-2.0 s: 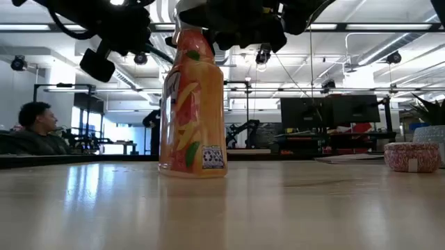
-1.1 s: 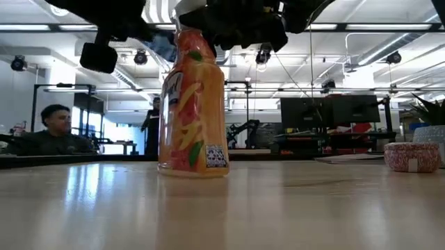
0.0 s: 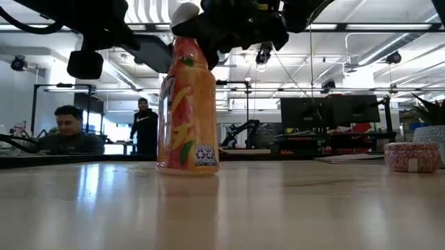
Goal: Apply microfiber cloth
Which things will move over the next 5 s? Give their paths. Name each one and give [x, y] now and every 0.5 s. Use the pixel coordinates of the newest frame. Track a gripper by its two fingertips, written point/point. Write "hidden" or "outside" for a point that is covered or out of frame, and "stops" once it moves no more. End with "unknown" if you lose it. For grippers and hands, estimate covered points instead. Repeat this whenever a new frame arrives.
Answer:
orange spray bottle: [187, 97] [183, 100] [191, 106] [218, 110] [232, 110] [234, 110] [234, 110] [235, 112] [242, 119] stops
black tablet: [149, 53] [144, 58] [130, 93] [123, 114] [128, 116] [129, 117] [128, 117] [129, 117] [129, 117] [131, 115] [135, 113]
left gripper: [140, 51]/[143, 44] [134, 55]/[137, 48] [117, 83]/[121, 77] [109, 100]/[112, 93] [115, 102]/[117, 96] [117, 103]/[120, 97] [115, 103]/[118, 97] [116, 103]/[119, 97] [117, 102]/[120, 96] [119, 101]/[122, 95] [123, 98]/[126, 92]
right gripper: [172, 31]/[191, 42] [168, 39]/[186, 49] [177, 54]/[193, 59] [204, 64]/[218, 66] [233, 55]/[238, 63] [257, 51]/[257, 62] [228, 66]/[236, 86] [211, 126]/[234, 128] [241, 145]/[248, 142] [317, 106]/[328, 104] [426, 85]/[438, 87]

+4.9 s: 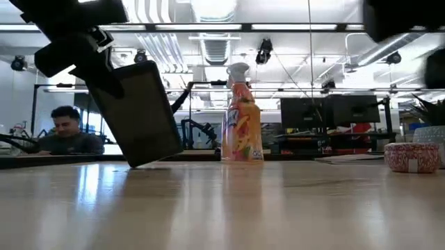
black tablet: [135, 113] [136, 113] [138, 113] [139, 112] [139, 110] [137, 102] [135, 94] [133, 91] [131, 96] [129, 101] [125, 112]
yellow microfiber cloth: hidden hidden hidden hidden [347, 169] [275, 166] [203, 163] [158, 160] [152, 158] [147, 156] [146, 155]
left gripper: [123, 99]/[126, 92] [125, 98]/[128, 92] [126, 98]/[129, 92] [128, 98]/[130, 92] [128, 96]/[131, 90] [124, 87]/[126, 81] [119, 77]/[122, 71] [116, 74]/[119, 68] [115, 80]/[118, 74] [114, 85]/[117, 79] [114, 98]/[116, 92]
right gripper: [426, 85]/[438, 87] outside outside outside [324, 149]/[351, 150] [277, 150]/[298, 155] [229, 150]/[246, 159] [197, 141]/[209, 151] [187, 117]/[197, 124] [178, 94]/[184, 96] [181, 65]/[186, 67]

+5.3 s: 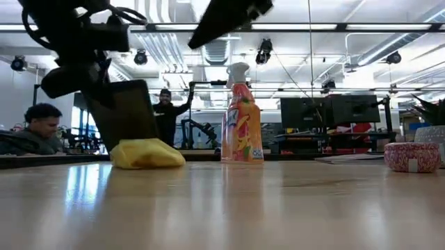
black tablet: [122, 122] [117, 118] [111, 95] [112, 85] [113, 85] [115, 84] [118, 82] [118, 84] [117, 85] [113, 94] [111, 102]
yellow microfiber cloth: [147, 154] [145, 155] [145, 155] [148, 156] [131, 157] [141, 156] [150, 156] [169, 156] [195, 156] [186, 160] [185, 162]
left gripper: [113, 109]/[116, 103] [106, 103]/[109, 97] [102, 79]/[104, 73] [103, 71]/[106, 65] [102, 70]/[104, 64] [105, 69]/[107, 63] [108, 68]/[111, 61] [107, 69]/[110, 63] [106, 70]/[108, 64] [99, 75]/[102, 69] [96, 76]/[98, 70]
right gripper: [188, 46]/[193, 49] [156, 92]/[174, 92] [134, 142]/[152, 142] [138, 156]/[163, 151] [132, 119]/[149, 116] [131, 134]/[150, 132] [129, 148]/[151, 149] [138, 161]/[163, 156] [154, 169]/[182, 156] [147, 190]/[174, 165] [185, 95]/[192, 91]

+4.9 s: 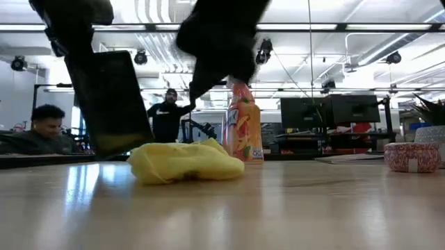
black tablet: [110, 104] [114, 95] [104, 101] [112, 104] [131, 107] [149, 111] [156, 108] [150, 108] [146, 108] stops
yellow microfiber cloth: [185, 162] [185, 162] [186, 162] [186, 161] [178, 154] [171, 146] [166, 111] [152, 92] [146, 125] [160, 90] [164, 80]
left gripper: [95, 79]/[97, 73] [101, 63]/[97, 59] [95, 67]/[90, 63] [104, 71]/[98, 67] [122, 72]/[116, 69] [140, 74]/[133, 71] [143, 73]/[136, 70] [138, 74]/[131, 71] stops
right gripper: [191, 101]/[197, 96] [161, 85]/[168, 90] [156, 143]/[167, 148] [180, 154]/[190, 164] [170, 141]/[180, 148] [158, 125]/[168, 129] [129, 47]/[137, 54] [121, 37]/[129, 45] [108, 92]/[116, 100] [125, 48]/[132, 56] [133, 34]/[141, 43]

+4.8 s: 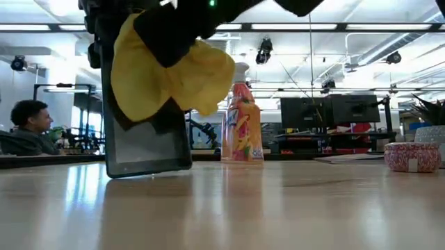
black tablet: [145, 108] [148, 107] [151, 106] [162, 105] [162, 94] [155, 84] [156, 92] [159, 105] [161, 118] [161, 122] [160, 123]
yellow microfiber cloth: [168, 71] [160, 92] [152, 114] [141, 94] [156, 111] [175, 133] [178, 129] [179, 121] [179, 113] [178, 114] [176, 118]
left gripper: [136, 75]/[129, 72] [140, 74]/[133, 71] [145, 73]/[138, 70] [153, 72]/[146, 69] [151, 60]/[144, 58] [141, 46]/[134, 44] [137, 56]/[131, 59] [136, 73]/[131, 80] [135, 89]/[130, 102] [136, 95]/[131, 109] [137, 98]/[132, 112]
right gripper: [133, 23]/[140, 31] [133, 47]/[141, 56] [132, 72]/[142, 82] [121, 48]/[131, 55] [131, 69]/[141, 78] [143, 90]/[151, 99] [144, 86]/[152, 93] [144, 78]/[152, 84] [143, 71]/[152, 75] [142, 73]/[151, 78] [141, 78]/[149, 83]

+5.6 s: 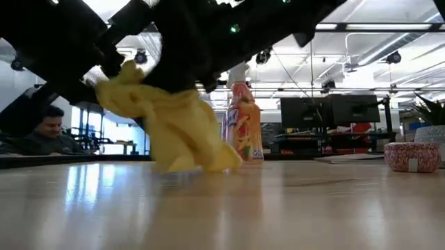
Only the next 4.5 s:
yellow microfiber cloth: [174, 123] [162, 113] [172, 121] [188, 133] [180, 128] [193, 140] [198, 139] [200, 138] [195, 137] [189, 135]
left gripper: [139, 101]/[133, 115] [143, 101]/[137, 117] [146, 102]/[141, 118] [145, 103]/[141, 119] [144, 103]/[139, 119] [146, 102]/[142, 118] [146, 103]/[141, 119] [145, 103]/[141, 119] [146, 99]/[141, 116] [147, 96]/[141, 112]
right gripper: [140, 84]/[148, 89] [132, 77]/[140, 84] [143, 89]/[151, 96] [156, 103]/[164, 110] [149, 97]/[157, 104] [162, 111]/[170, 118] [167, 110]/[175, 117] [170, 109]/[178, 116] [163, 108]/[172, 115] [157, 107]/[165, 114]

